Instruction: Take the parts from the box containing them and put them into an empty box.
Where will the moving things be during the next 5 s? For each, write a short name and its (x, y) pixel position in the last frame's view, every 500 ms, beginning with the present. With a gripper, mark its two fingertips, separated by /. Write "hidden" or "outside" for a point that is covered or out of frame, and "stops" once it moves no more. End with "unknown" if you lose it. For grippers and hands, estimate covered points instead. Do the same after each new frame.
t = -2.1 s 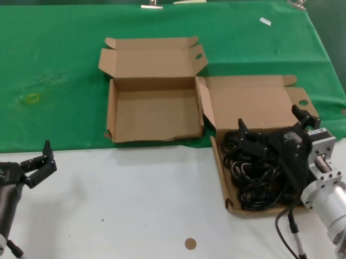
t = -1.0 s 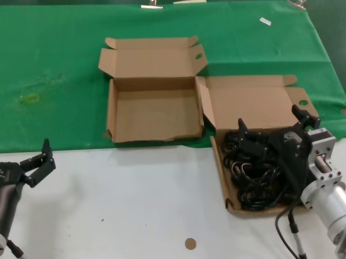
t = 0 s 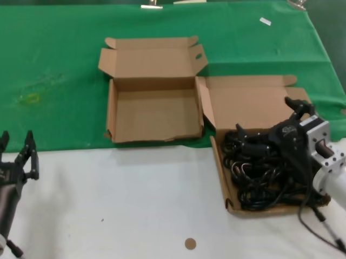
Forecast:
bundled black power cord: (267, 168) (267, 168) (267, 168) (267, 168) (267, 168) (267, 168) (266, 161) (256, 143) (212, 113) (171, 103) (153, 106)
robot's left gripper: (7, 136)/(33, 135) (17, 134)/(24, 134) stops
robot's right gripper: (240, 127)/(286, 100) (244, 136)/(273, 88) (274, 159)/(283, 105) (292, 180)/(288, 128) (283, 177)/(278, 139) (280, 173)/(276, 154) (282, 166)/(281, 159) (265, 139)/(265, 134) (224, 109)/(224, 104) (176, 98)/(175, 94) (157, 97)/(157, 93)

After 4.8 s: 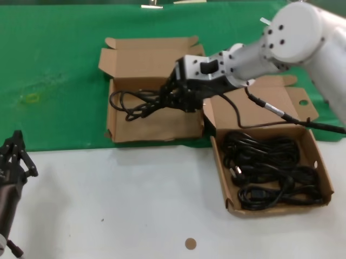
bundled black power cord: (152, 103) (154, 111) stops
robot's left gripper: (19, 134)/(23, 134) (19, 134)/(23, 134) (19, 134)/(23, 134) (15, 135)/(26, 134) (8, 136)/(33, 135) outside/(44, 138) outside/(48, 140) stops
robot's right gripper: (160, 98)/(159, 93) (155, 96)/(154, 91) (155, 101)/(153, 87) (144, 111)/(146, 83) (143, 120)/(160, 78) (160, 119)/(192, 81) (193, 119)/(236, 92) (235, 122)/(286, 107) (241, 123)/(292, 110) stops

